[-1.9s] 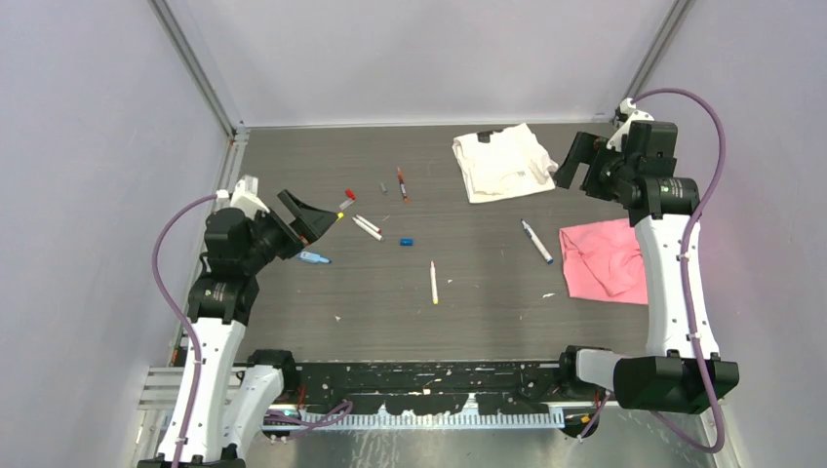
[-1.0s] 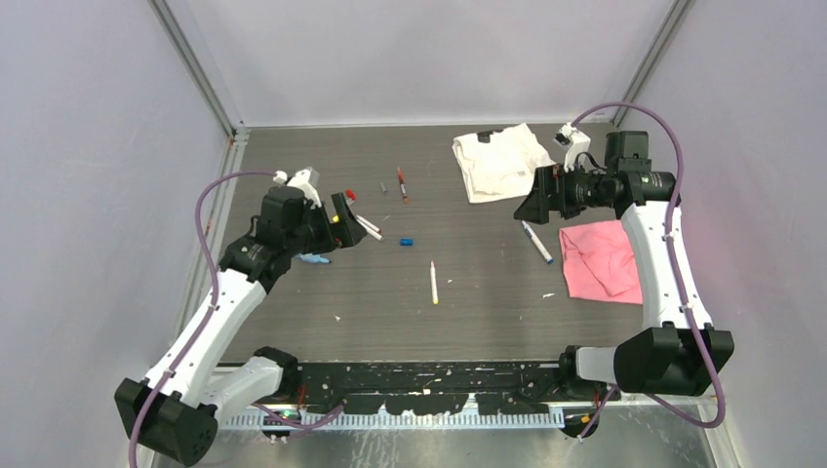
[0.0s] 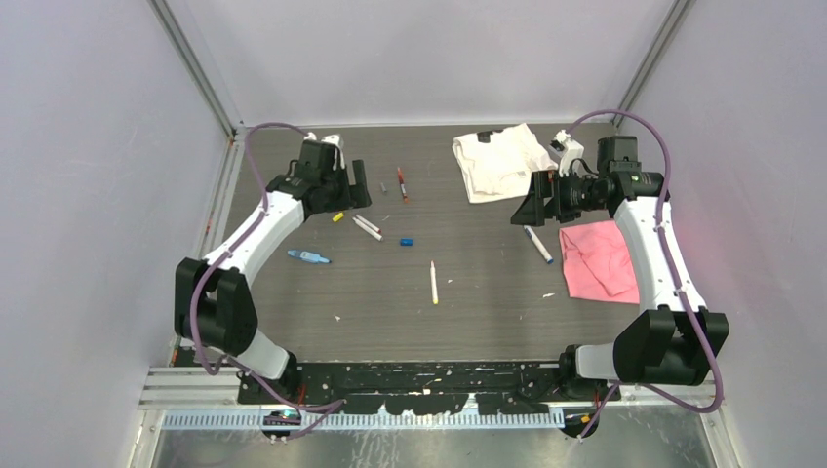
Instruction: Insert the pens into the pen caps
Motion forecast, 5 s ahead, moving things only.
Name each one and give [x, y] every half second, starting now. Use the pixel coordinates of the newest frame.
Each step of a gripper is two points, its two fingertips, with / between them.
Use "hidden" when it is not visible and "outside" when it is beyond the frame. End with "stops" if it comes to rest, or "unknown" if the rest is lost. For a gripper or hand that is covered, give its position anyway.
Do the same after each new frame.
white pen with red tip: [370, 224] [370, 224] [370, 224] [370, 224] [370, 224] [370, 223] [371, 222] [380, 213] [389, 203] [409, 196] [425, 186]
robot's left gripper: [337, 205]/[369, 200] [346, 196]/[356, 191] [363, 220]/[368, 216] [367, 222]/[372, 218] [368, 225]/[374, 221] [368, 228]/[374, 224] [369, 225]/[374, 222] [372, 224]/[373, 223] [389, 207]/[390, 206] [423, 203]/[424, 203] [427, 193]/[428, 192]
robot's right gripper: [512, 220]/[538, 215] [510, 221]/[535, 217] [509, 220]/[533, 217] [507, 223]/[531, 220] [507, 222]/[531, 220] [507, 223]/[531, 221] [507, 223]/[530, 221] [506, 224]/[529, 222] [493, 223]/[510, 222] [439, 229]/[450, 230] [424, 213]/[433, 213]

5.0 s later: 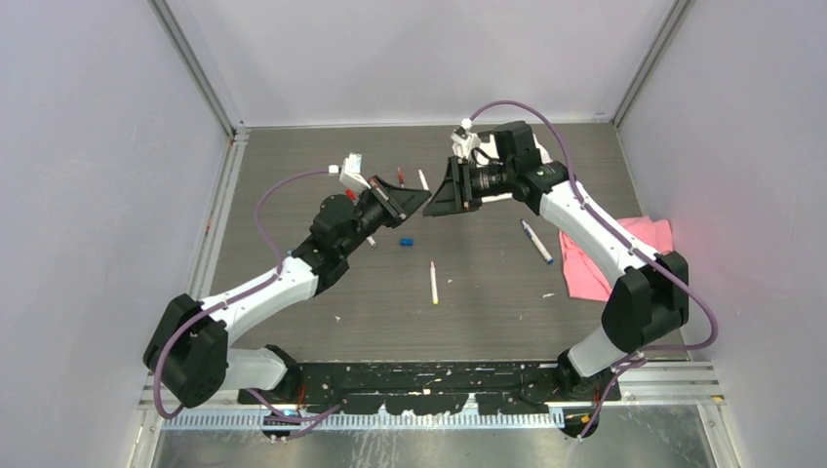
white pen with red tip: [426, 185] [427, 183] [434, 194] [438, 199] [441, 202] [440, 193] [437, 182] [439, 181] [453, 182] [472, 203] hidden
robot's left gripper: [427, 193]/[428, 192] [430, 190]/[430, 190] [409, 200]/[422, 193] [422, 197]/[431, 201] [442, 193]/[444, 194] [442, 181]/[442, 181] [439, 172]/[439, 172] [439, 170]/[439, 170] [380, 181]/[393, 180] [347, 199]/[375, 199] [339, 200]/[354, 192]
robot's right gripper: [424, 213]/[432, 213] [424, 210]/[426, 210] [434, 221]/[436, 220] [444, 228]/[445, 225] [444, 229]/[444, 226] [438, 222]/[440, 213] [426, 198]/[428, 196] [427, 197]/[428, 196] [446, 199]/[447, 198] [464, 218]/[465, 216] [474, 221]/[476, 220]

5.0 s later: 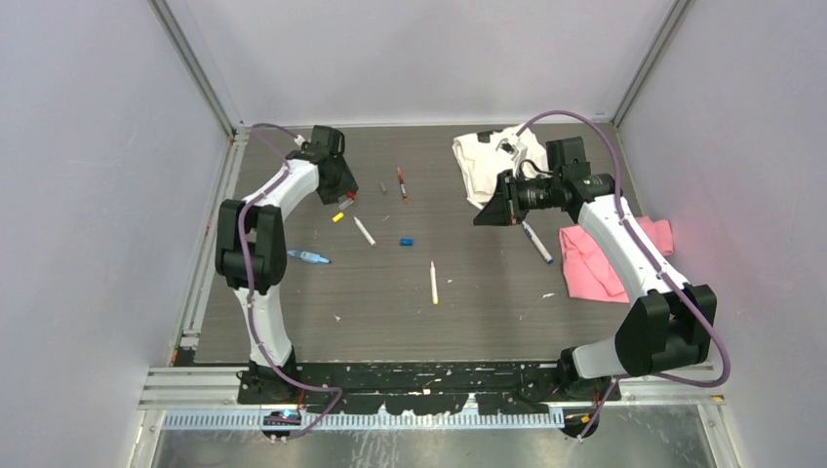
white pen with red tip: hidden hidden hidden hidden [492, 209] [494, 208] [484, 216] [478, 202] [473, 192] [469, 184] [467, 183]
red pen cap: [350, 195] [350, 195] [350, 195] [351, 192] [354, 183] [378, 160] [419, 175] [439, 164] [442, 161] stops
robot's left gripper: [339, 199]/[353, 192] [342, 190]/[352, 184] [344, 194]/[352, 189] [348, 193]/[351, 191] [352, 182]/[355, 180] [379, 154]/[381, 152] [416, 167]/[418, 167] [434, 153]/[435, 154] [438, 150]/[439, 152] stops
robot's right gripper: [474, 222]/[476, 220] [474, 221]/[476, 220] [474, 220]/[476, 219] [474, 220]/[476, 219] [477, 221]/[479, 219] [487, 220]/[488, 215] [479, 227]/[480, 222] [469, 211]/[470, 206] [461, 197]/[463, 192] [455, 195]/[457, 191] [454, 194]/[456, 190]

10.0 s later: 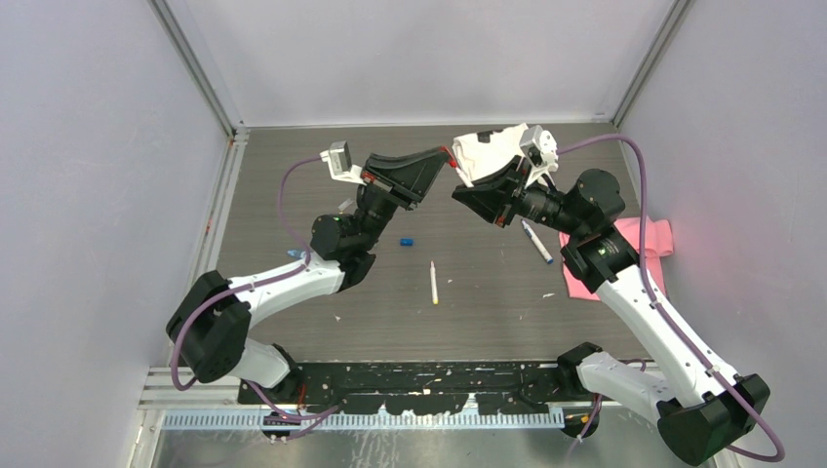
robot's left gripper: [445, 149]/[445, 150] [450, 153]/[450, 154] [447, 150]/[447, 152] [444, 153]/[445, 154] [447, 161]/[450, 167] [430, 158]/[441, 171] [431, 143]/[446, 149] [442, 139]/[453, 142] [453, 143]/[455, 143] [455, 148]/[457, 149] [450, 151]/[452, 152]
robot's right gripper: [453, 191]/[456, 187] [452, 189]/[454, 185] [447, 184]/[450, 180] [447, 186]/[449, 182] [448, 184]/[450, 179] [447, 187]/[449, 182] [447, 188]/[449, 183] [446, 189]/[448, 184] [446, 188]/[448, 184] [442, 190]/[444, 185] [437, 190]/[439, 186]

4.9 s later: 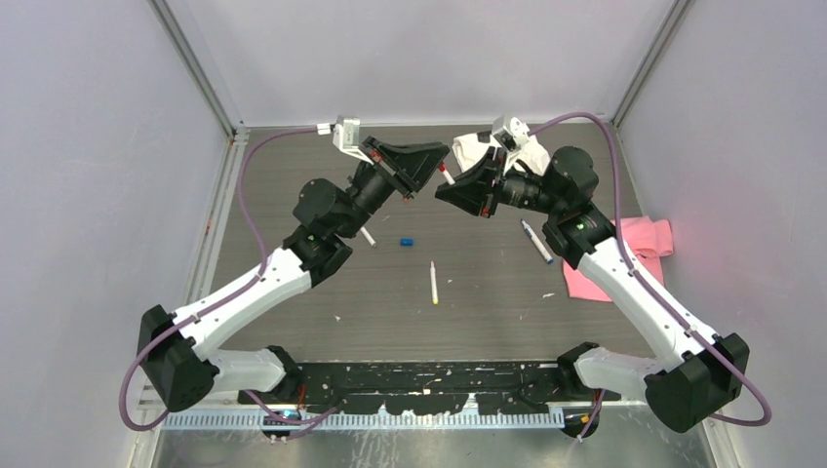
red pen cap: [441, 163] [442, 163] [437, 174] [439, 177] [439, 178] [438, 181] [436, 182] [438, 179] [437, 171] stops
robot's left gripper: [448, 150]/[451, 151] [451, 152]/[454, 152] [446, 166]/[448, 167] [453, 165]/[456, 167] [447, 175]/[449, 176] [446, 176]/[448, 176] [440, 173]/[441, 173] [440, 172]/[442, 171] [442, 176]/[449, 175] [438, 183]/[450, 182] [434, 182]/[445, 185]

